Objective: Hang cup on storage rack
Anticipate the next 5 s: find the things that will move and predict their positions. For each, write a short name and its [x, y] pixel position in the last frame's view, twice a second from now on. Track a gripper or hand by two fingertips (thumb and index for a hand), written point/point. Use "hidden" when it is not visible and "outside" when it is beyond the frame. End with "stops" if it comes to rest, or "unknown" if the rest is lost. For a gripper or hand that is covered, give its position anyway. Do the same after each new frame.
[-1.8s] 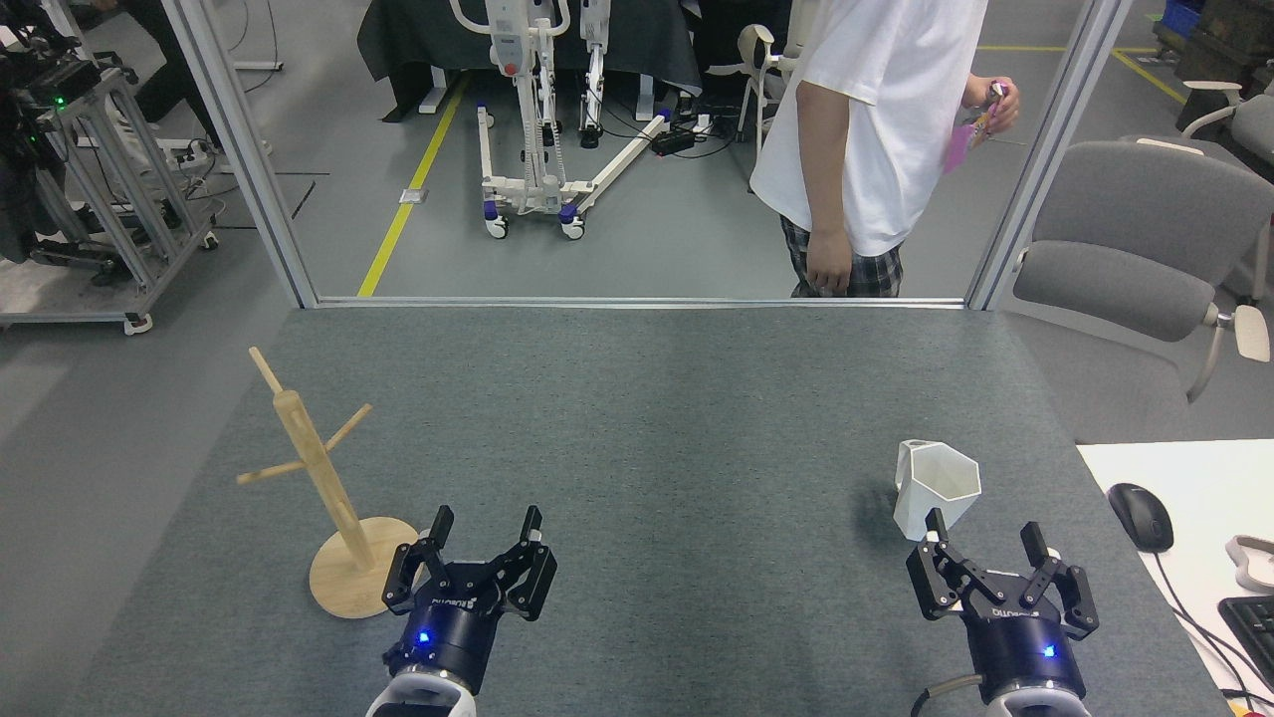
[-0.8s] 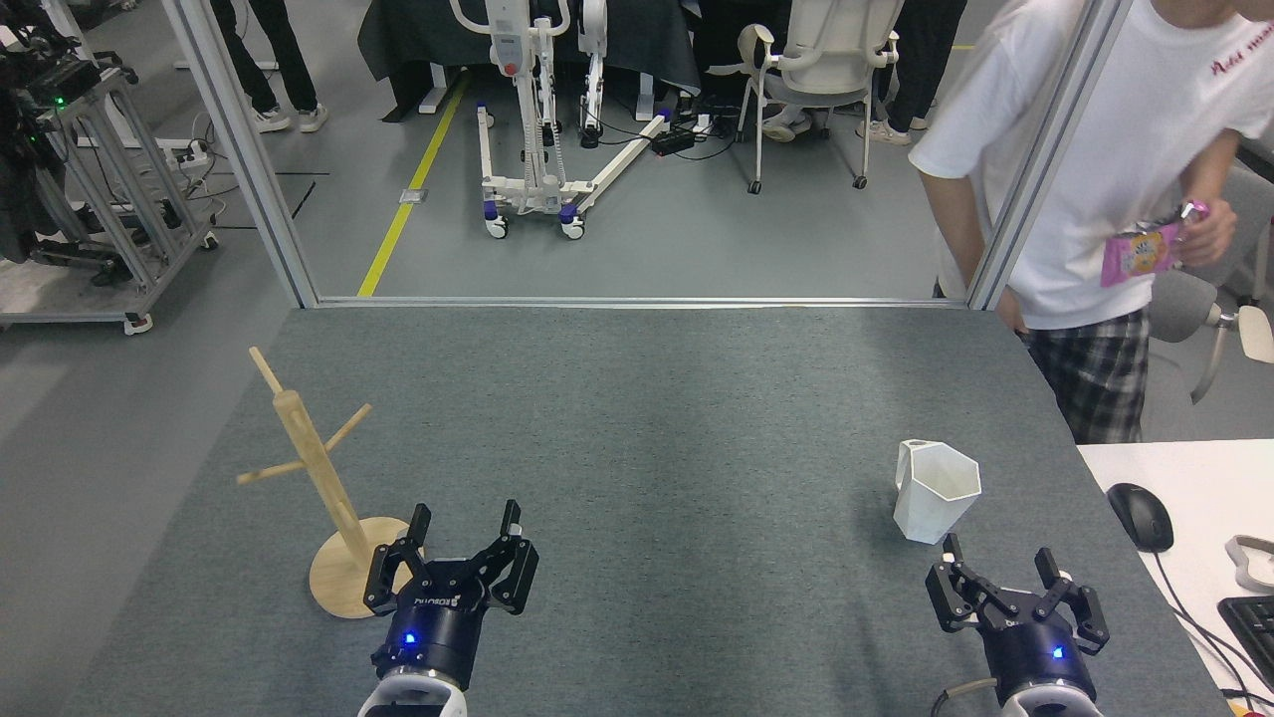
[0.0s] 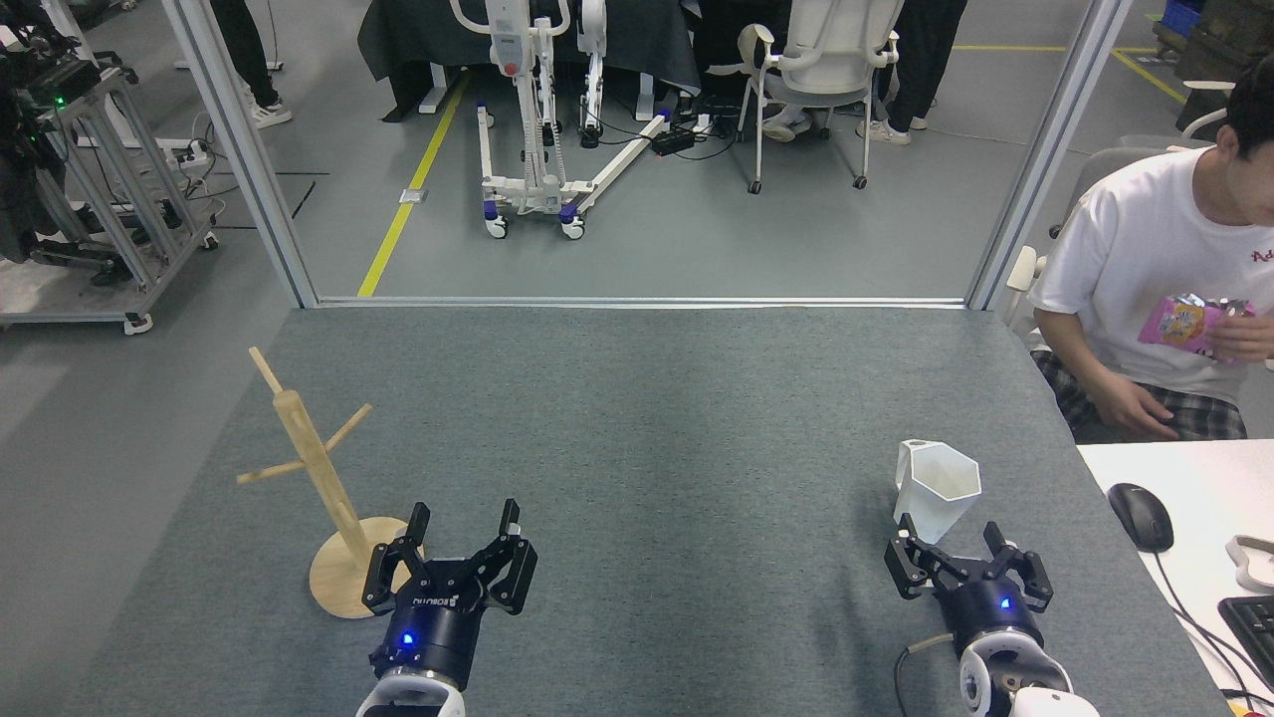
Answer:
white hexagonal cup: [934, 490] [934, 490] [934, 490] [934, 490] [931, 481] [935, 436] [938, 334] [901, 239] [868, 166] [841, 139] [812, 134]
human hand on the left: [1170, 414]/[1175, 434] [1208, 393]/[1206, 412] [1218, 449]/[1222, 473] [1178, 463]/[1190, 485] [1175, 468]/[1186, 489] [1177, 484]/[1183, 509] [1179, 510]/[1174, 542] stops
human hand on the right: [1230, 317]/[1208, 331] [1264, 259]/[1252, 279] outside outside outside outside outside outside outside outside outside
robot's left gripper: [430, 503]/[511, 500] [435, 507]/[515, 505] [438, 505]/[518, 503] [437, 506]/[517, 505] [436, 511]/[516, 510] [439, 511]/[519, 510] [437, 510]/[518, 508] [458, 493]/[538, 498] [539, 487]/[622, 508] [549, 455]/[629, 470] [546, 403]/[625, 407]
robot's right gripper: [989, 529]/[911, 522] [991, 513]/[914, 506] [990, 514]/[914, 507] [976, 491]/[903, 485] [964, 481]/[913, 478] [940, 440]/[937, 440] [946, 318]/[943, 318] [916, 225]/[913, 225] [876, 151]/[873, 151] [853, 117]/[851, 117] [821, 119]/[818, 119]

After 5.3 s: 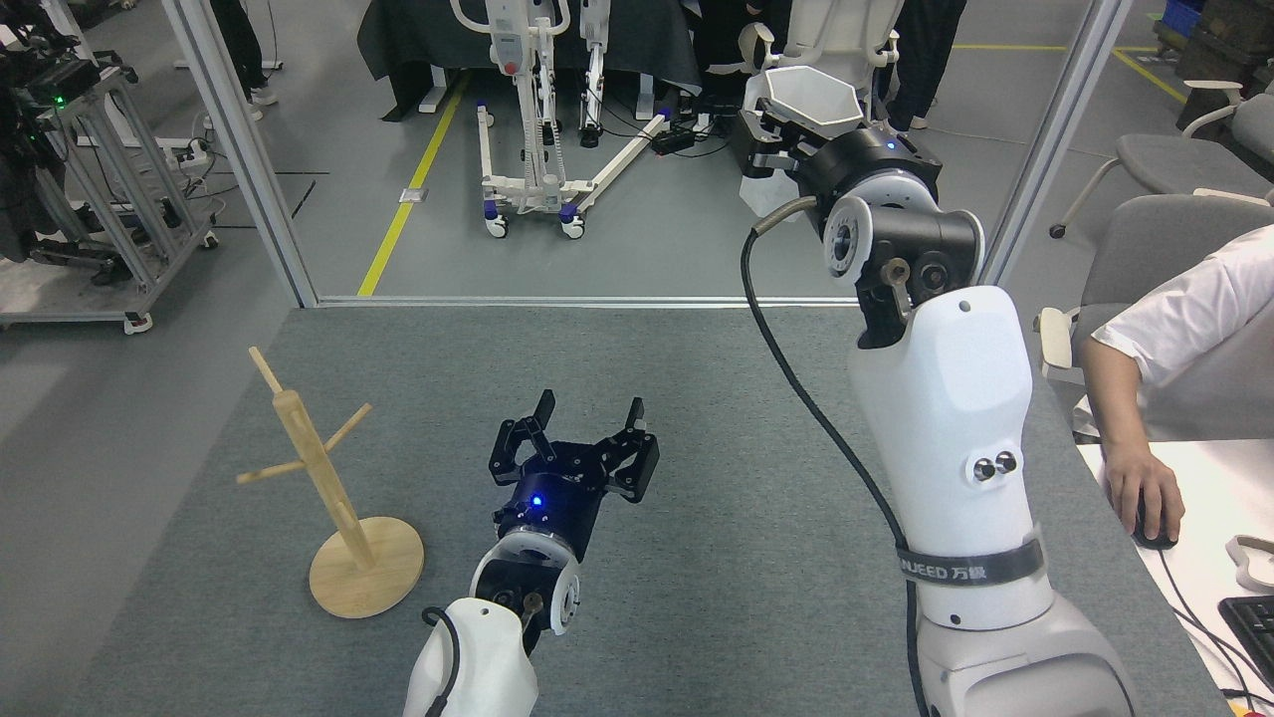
white hexagonal cup: [798, 135] [777, 143] [730, 194] [676, 277] [658, 310] [654, 320] stops
robot's left gripper: [557, 392]/[638, 399] [576, 396]/[657, 406] [578, 398]/[659, 409] [568, 399]/[649, 409] [540, 433]/[619, 442] [525, 405]/[608, 419] [549, 361]/[633, 381] [602, 359]/[684, 394] [630, 356]/[708, 393] [645, 321]/[698, 346] [665, 333]/[673, 337]
robot's right gripper: [811, 119]/[809, 119] [798, 122]/[795, 122] [737, 180]/[735, 180] [679, 269]/[677, 269] [663, 299]/[661, 299] stops

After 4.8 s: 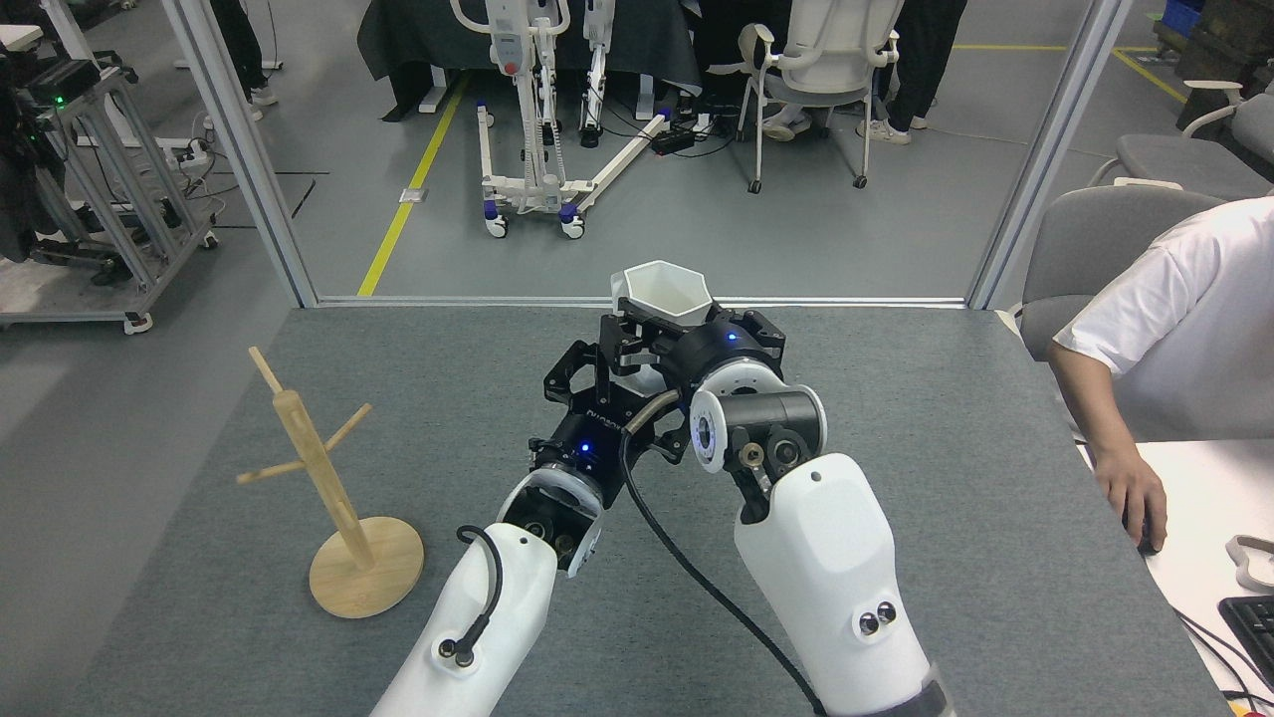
white hexagonal cup: [659, 325] [659, 325] [658, 326] [649, 337] [596, 379] [452, 421] [320, 462] [243, 503] [225, 511] [227, 504] [244, 493]
robot's left gripper: [663, 332]/[676, 338] [667, 333]/[671, 336] [666, 333]/[670, 334] [659, 344]/[663, 345] [625, 399]/[629, 401] [496, 416]/[496, 417] [358, 468]/[358, 468] [275, 512]/[275, 512] [262, 510]/[262, 510] [261, 503]/[261, 503] [276, 494]/[276, 494]
robot's right gripper: [670, 305]/[668, 305] [678, 304]/[660, 305] [720, 311]/[632, 311] [727, 277]/[636, 275] [815, 236]/[724, 219] [1035, 398]/[957, 363] [1054, 452]/[970, 439] [1049, 463]/[963, 453] [1041, 465]/[955, 454] stops

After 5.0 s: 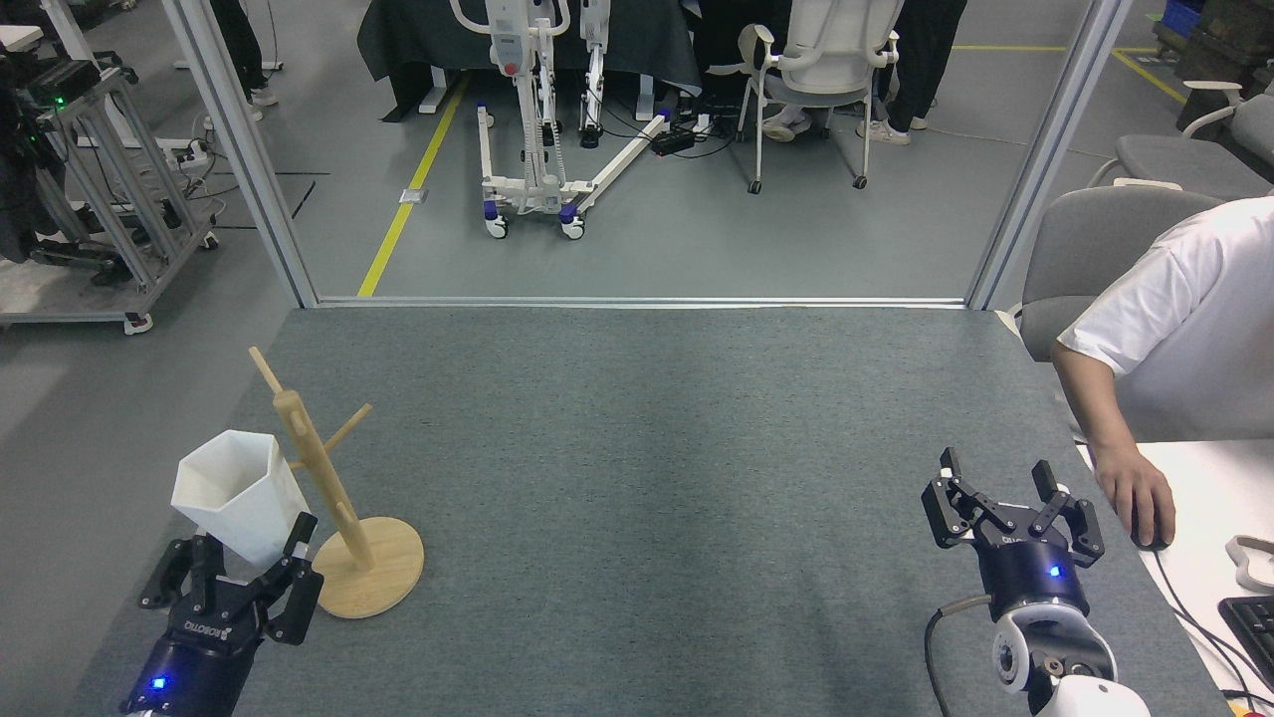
white hexagonal cup: [243, 494] [258, 488] [275, 491] [285, 502] [278, 521] [260, 532] [264, 519] [266, 523] [261, 529] stops
human hand on the left: [1175, 514]/[1166, 546] [1175, 514]/[1167, 546] [1175, 514]/[1168, 546] [1176, 514]/[1170, 546] [1178, 514]/[1172, 546] [1178, 514]/[1172, 546] [1178, 514]/[1172, 546] [1178, 514]/[1172, 546] [1080, 410]/[1029, 410] [1140, 410]/[1093, 416] [1246, 457]/[1226, 476]
robot's left gripper: [276, 495]/[276, 495] [294, 489]/[294, 489] [301, 489]/[326, 498] [263, 490]/[339, 514] [260, 493]/[337, 517] [224, 523]/[294, 537] [229, 490]/[302, 500] [231, 509]/[302, 516] [201, 526]/[274, 529] [154, 533]/[231, 534] [98, 496]/[196, 509]

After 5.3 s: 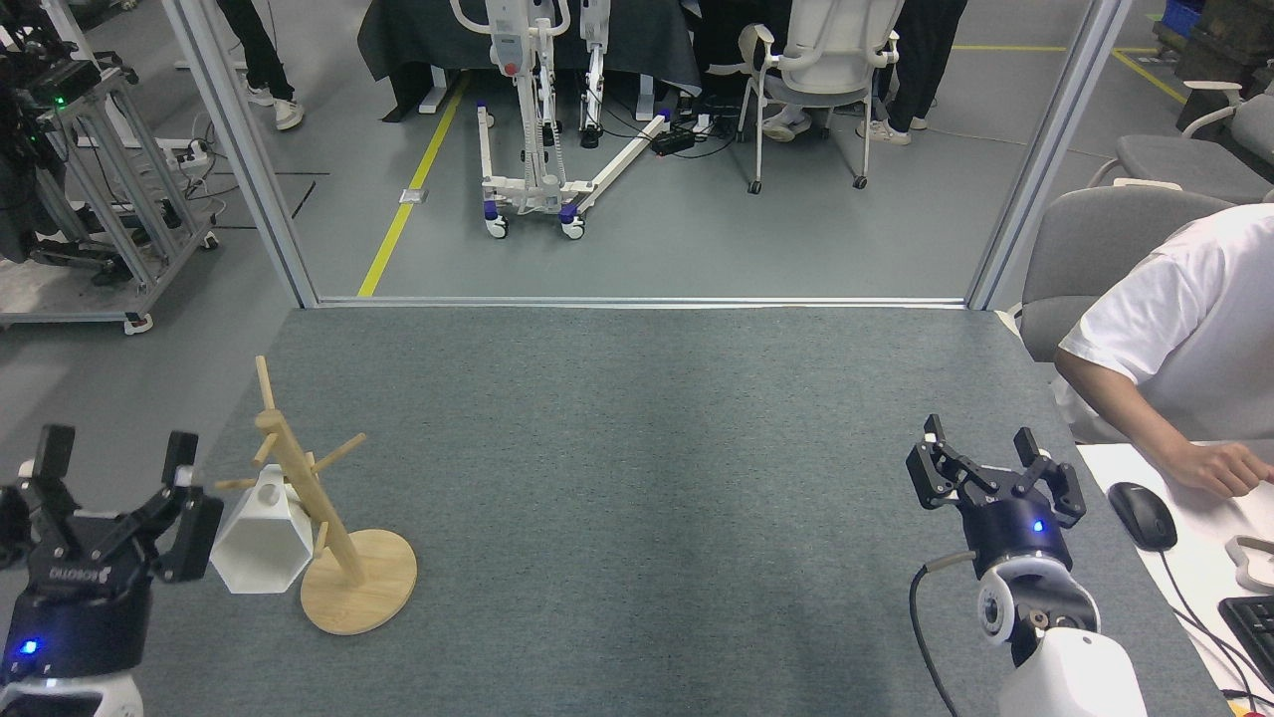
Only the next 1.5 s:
human hand on the left: [1266, 468]/[1256, 484] [1258, 455]/[1245, 471] [1248, 440]/[1232, 456] [1248, 440]/[1232, 456]
robot's left gripper: [70, 417]/[180, 428] [363, 272]/[455, 292] [484, 408]/[560, 422] [461, 464]/[537, 472]
robot's right gripper: [1020, 433]/[937, 422] [975, 405]/[889, 404] [992, 449]/[908, 445] [994, 455]/[911, 450]

